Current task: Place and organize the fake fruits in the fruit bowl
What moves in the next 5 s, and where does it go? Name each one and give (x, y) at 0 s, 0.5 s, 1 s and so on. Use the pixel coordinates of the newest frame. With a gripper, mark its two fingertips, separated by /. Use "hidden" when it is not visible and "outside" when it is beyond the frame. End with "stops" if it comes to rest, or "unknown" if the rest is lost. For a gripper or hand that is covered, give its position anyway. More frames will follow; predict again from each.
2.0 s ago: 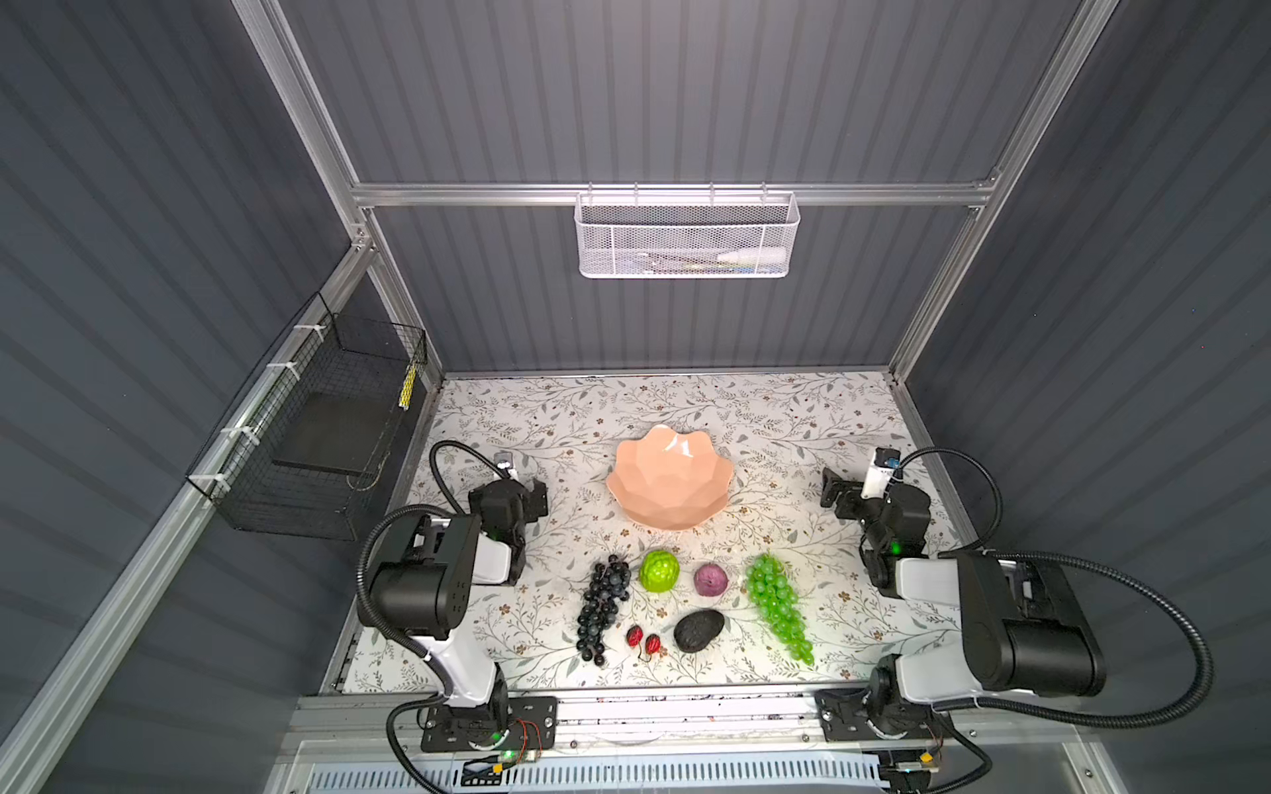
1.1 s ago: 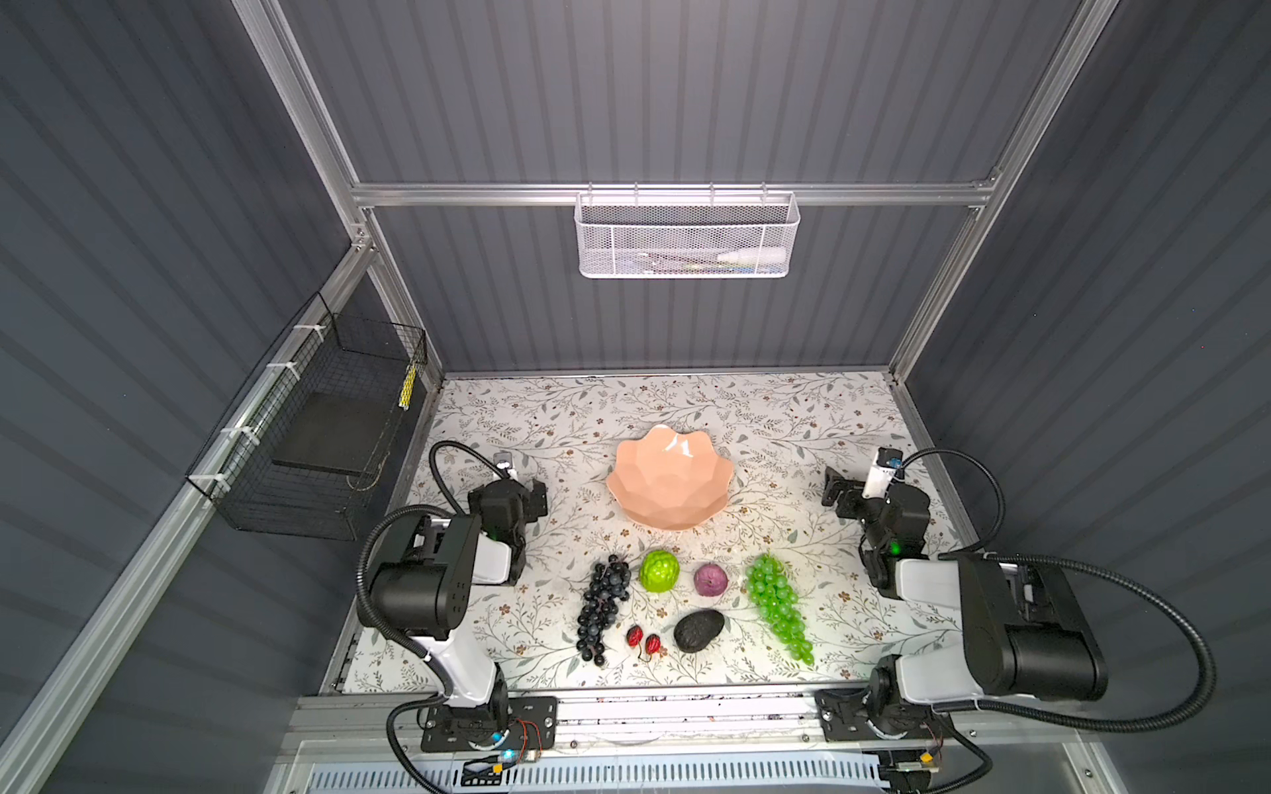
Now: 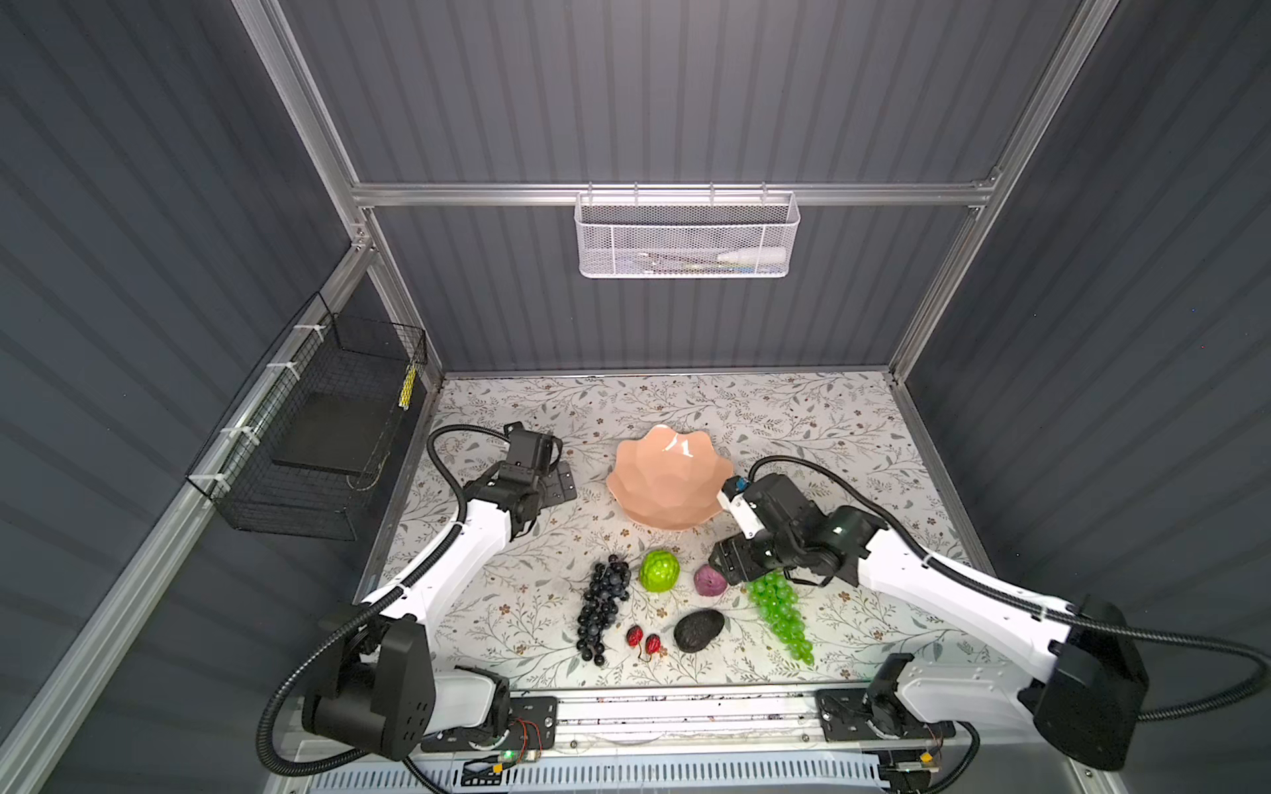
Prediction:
purple round fruit: (709, 580) hidden hidden hidden hidden hidden hidden hidden hidden (673, 476) (673, 476)
robot's left gripper: (514, 489)/(562, 475) (521, 499)/(568, 485) (521, 499)/(568, 485) (524, 502)/(571, 488) (525, 487)/(572, 473) (517, 497)/(566, 484) (515, 508)/(564, 493) (518, 510)/(567, 495) (518, 509)/(566, 494) (519, 509)/(568, 494) (579, 513)/(626, 514)
robot's right gripper: (711, 562)/(745, 547) (695, 583)/(728, 564) (692, 585)/(722, 566) (697, 584)/(721, 568) (708, 548)/(732, 537) (676, 454)/(698, 445) (665, 461)/(685, 452) (663, 474)/(683, 465) (657, 482)/(678, 470) (650, 479)/(681, 460) (688, 464)/(725, 447)

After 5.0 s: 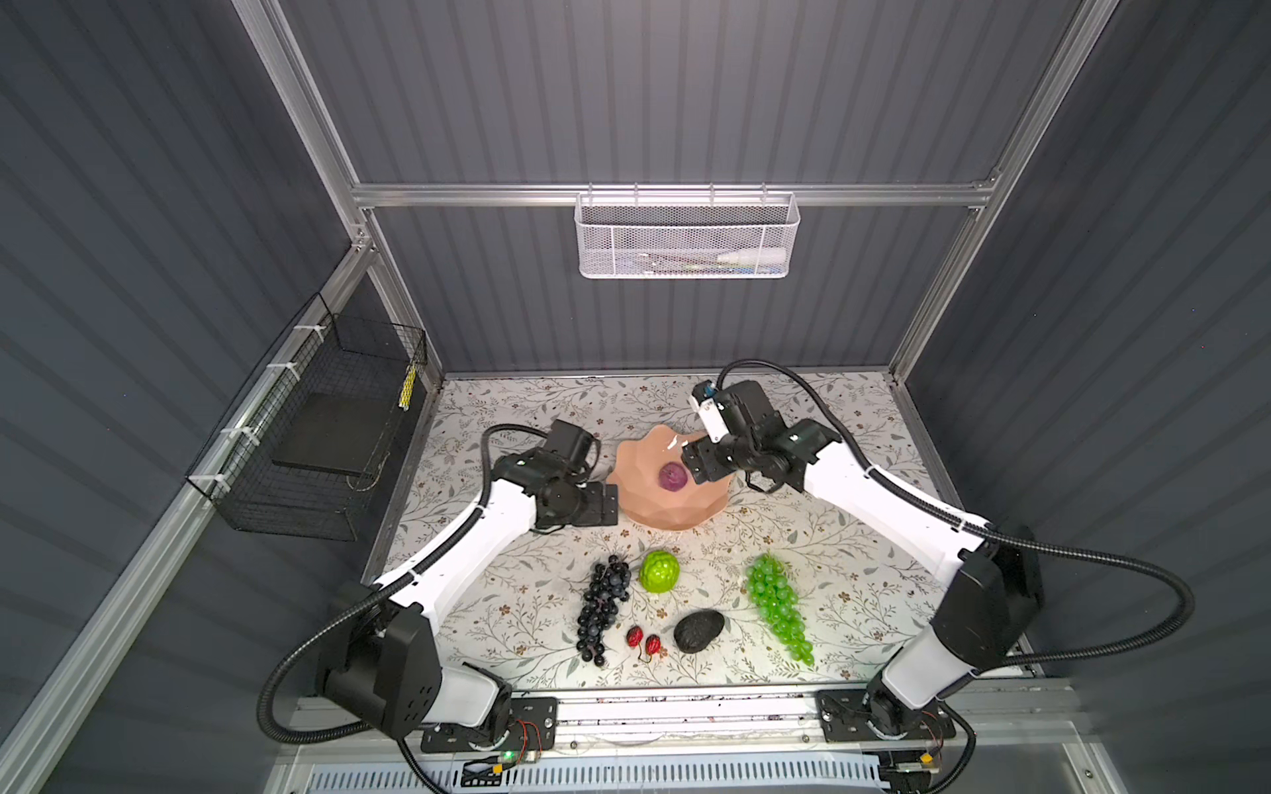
green round fruit: (659, 572) (659, 572) (659, 572) (661, 570) (649, 508) (648, 472) stops
robot's left gripper: (570, 512)/(617, 510) (637, 555)/(681, 571) (646, 562)/(679, 575) (650, 561)/(680, 572) (639, 500)/(670, 506) (640, 465)/(669, 470) (640, 460)/(668, 464) (645, 458)/(673, 462) (645, 458)/(678, 463) (642, 456)/(680, 462) (634, 440)/(676, 446)
robot's right gripper: (684, 459)/(721, 441) (731, 477)/(770, 471) (724, 477)/(762, 473) (722, 477)/(759, 473) (718, 477)/(754, 474) (712, 479)/(747, 474) (714, 483)/(749, 477) (711, 485)/(747, 478) (710, 486)/(745, 480) (709, 489)/(744, 481) (704, 517)/(739, 503)

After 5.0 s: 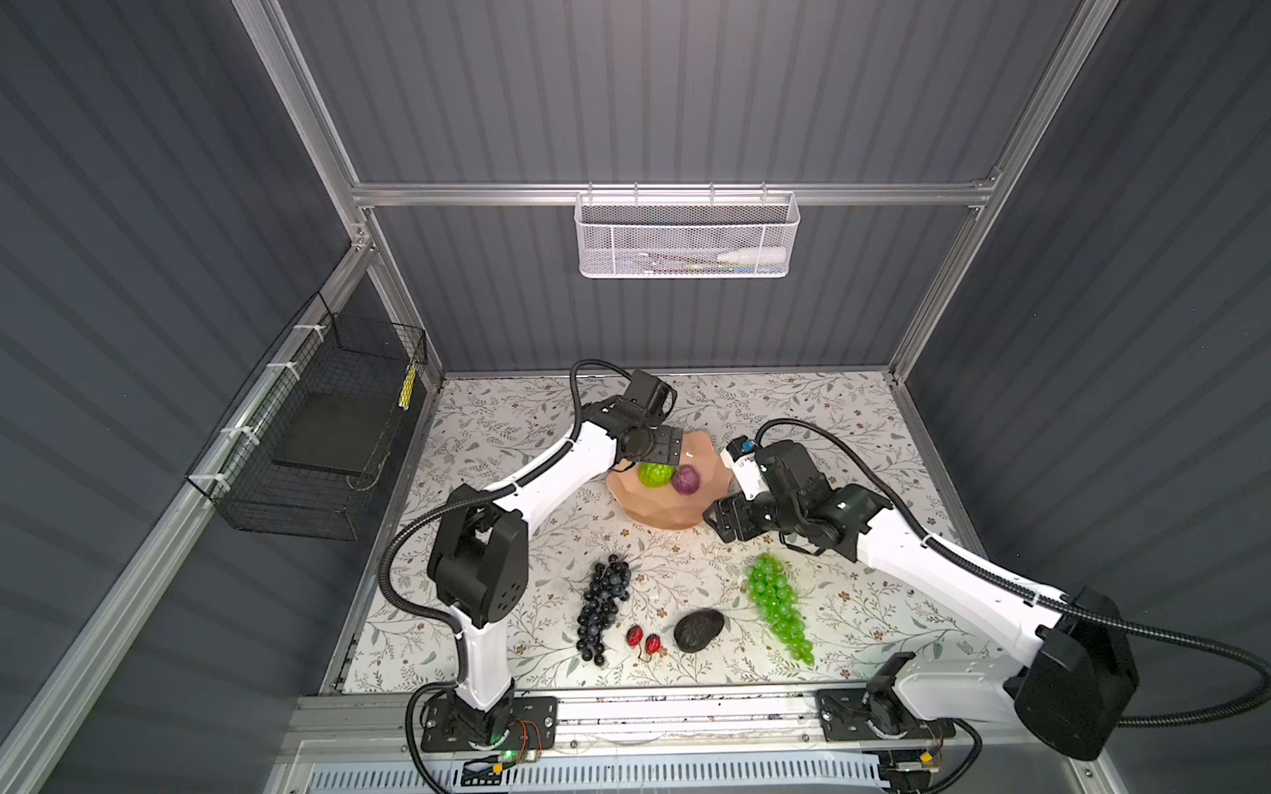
dark avocado: (699, 629) (697, 630) (691, 633) (689, 630) (690, 595) (689, 503) (675, 491) stops
robot's left gripper: (634, 440)/(676, 446) (599, 476)/(644, 483) (595, 478)/(640, 485) (594, 479)/(639, 486) (586, 483)/(632, 488) (565, 505)/(613, 499) (559, 510)/(607, 503) (557, 512)/(606, 506) (555, 521)/(604, 516) (555, 521)/(602, 517) (589, 545)/(624, 546)
robot's right gripper: (704, 517)/(739, 503) (693, 638)/(717, 598) (689, 656)/(706, 613) (685, 655)/(698, 620) (686, 620)/(700, 592) (675, 512)/(693, 491) (667, 508)/(683, 490) (663, 508)/(680, 490) (661, 509)/(680, 489) (659, 501)/(682, 478) (653, 502)/(677, 480)

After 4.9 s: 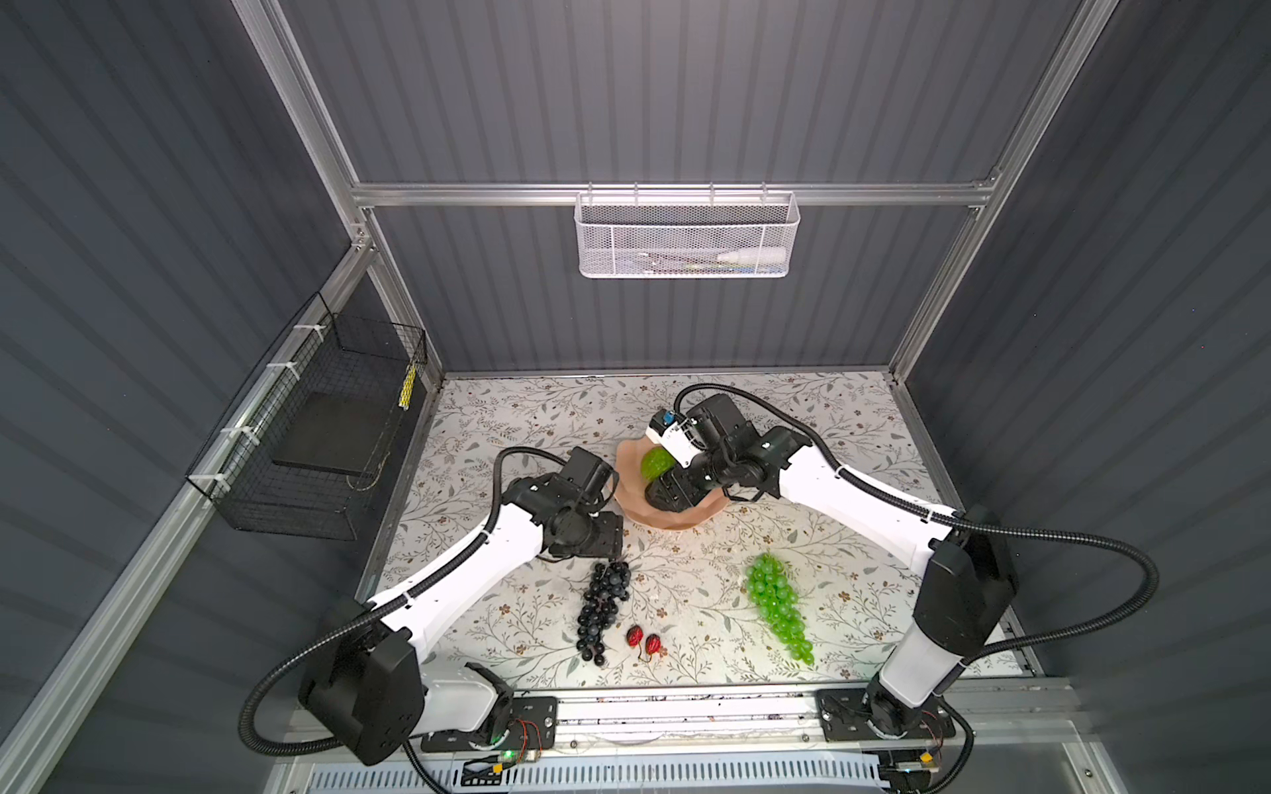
black grape bunch: (602, 603) (602, 603) (602, 603) (602, 603) (602, 603) (602, 603) (602, 602) (639, 554) (670, 520) (688, 507) (698, 489)
robot's left gripper: (586, 541)/(621, 542) (605, 559)/(631, 562) (618, 557)/(633, 561) (608, 544)/(627, 550) (613, 557)/(627, 563) (617, 559)/(619, 560) (616, 553)/(616, 554) (643, 530)/(643, 530) (691, 476)/(691, 476) (713, 458)/(713, 458) (713, 453)/(714, 453)
robot's right gripper: (651, 495)/(676, 472) (654, 509)/(679, 489) (662, 513)/(688, 496) (663, 517)/(689, 501) (663, 517)/(688, 500) (662, 517)/(688, 501) (662, 517)/(687, 500) (664, 513)/(690, 496) (699, 469)/(731, 455) (705, 473)/(737, 462) (715, 479)/(747, 469)

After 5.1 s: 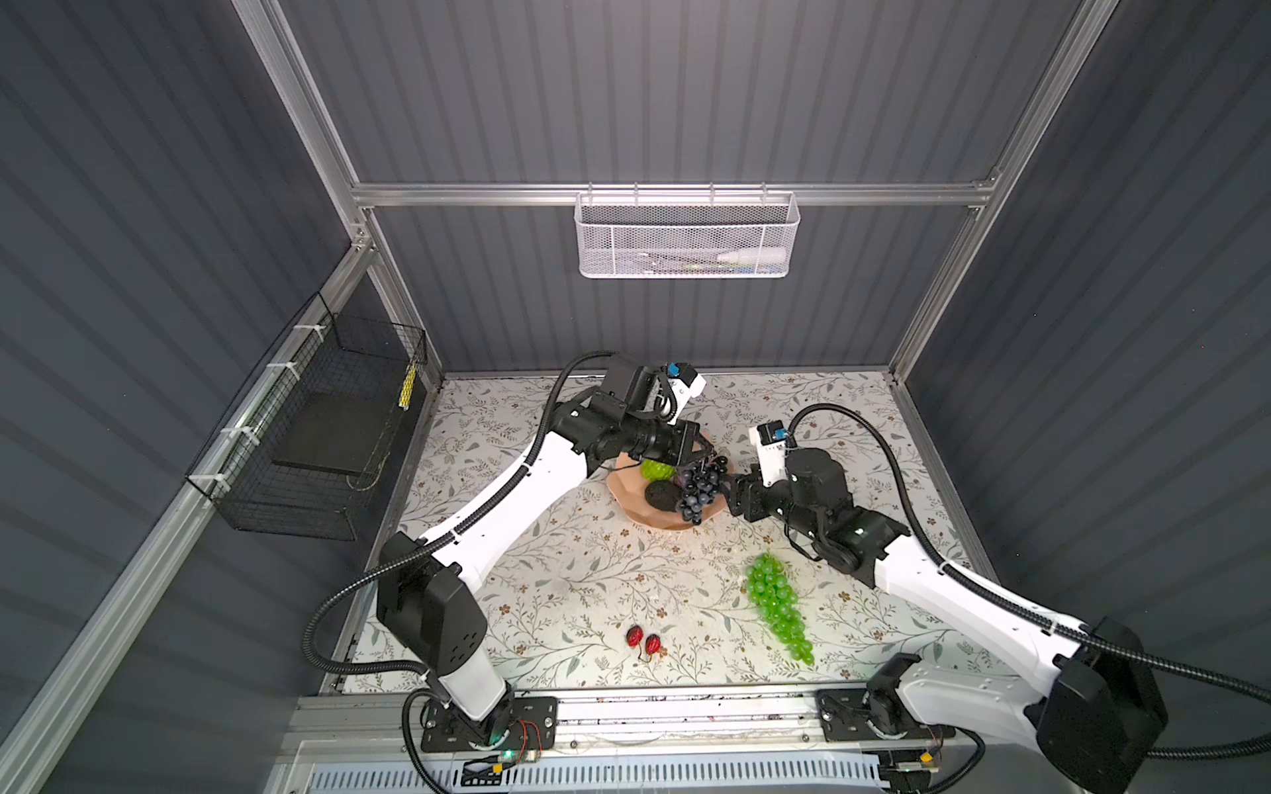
black grape bunch: (699, 486) (699, 482) (673, 490) (661, 498) stops
robot's left gripper: (713, 451)/(713, 451) (706, 456)/(706, 456) (672, 464)/(672, 465) (645, 479)/(645, 479) (635, 468)/(635, 468) (647, 453)/(648, 453) (637, 453)/(658, 452) (594, 447)/(624, 447) (571, 479)/(601, 476) stops
robot's right gripper: (718, 478)/(751, 468) (723, 473)/(758, 464) (717, 477)/(751, 467) (694, 489)/(724, 479) (676, 498)/(701, 488) (664, 506)/(684, 497) (668, 499)/(690, 489) (713, 501)/(739, 493) (769, 556)/(796, 560) (765, 576)/(786, 578) (753, 576)/(775, 572)

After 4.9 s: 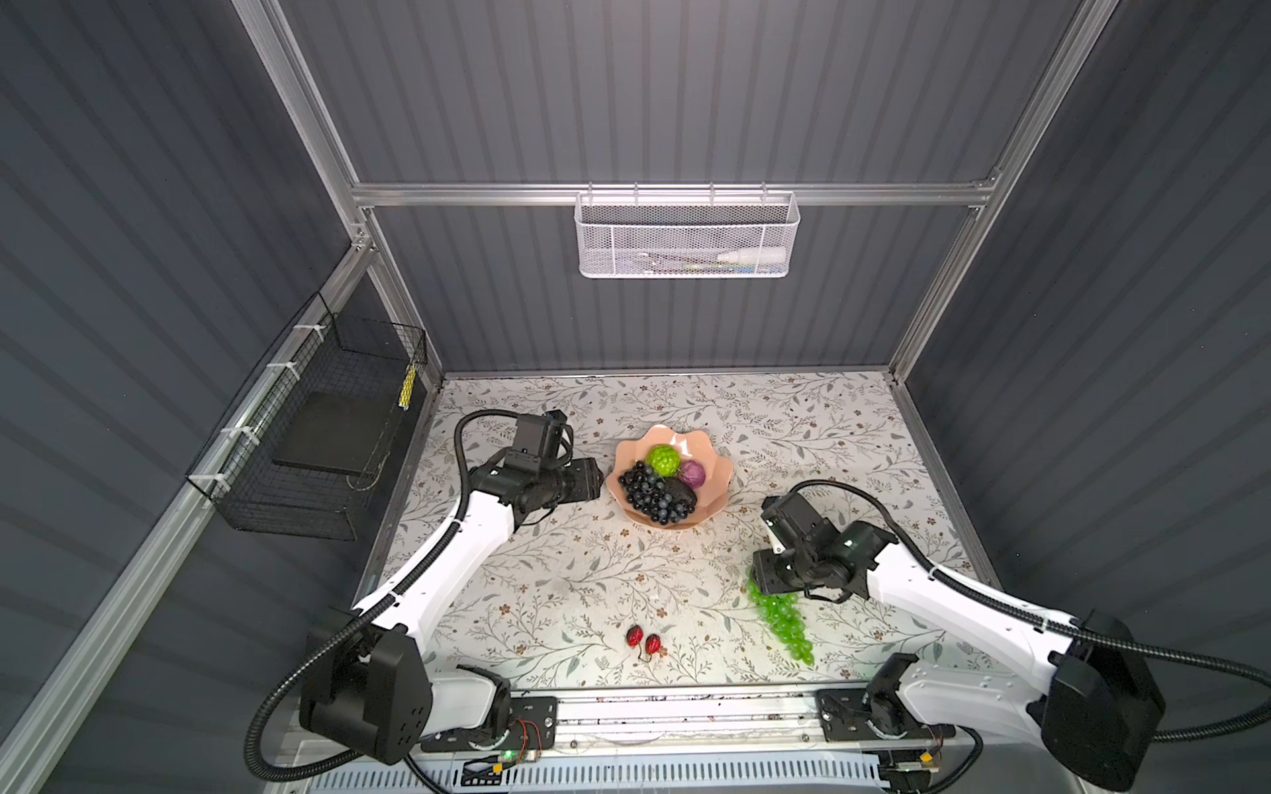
green grape bunch: (778, 605) (778, 605) (778, 598) (762, 544) (723, 472) (694, 468) (683, 475) (702, 484) (702, 486) (704, 480) (703, 475)
robot's right gripper: (752, 576)/(776, 573) (765, 573)/(770, 572) (772, 566)/(774, 566) (769, 539)/(770, 539) (729, 456)/(731, 455) (696, 451)/(697, 451) (686, 465)/(688, 465) (708, 468)/(710, 468) (711, 465)/(713, 465) (709, 456)/(710, 455) (697, 450)/(698, 450)

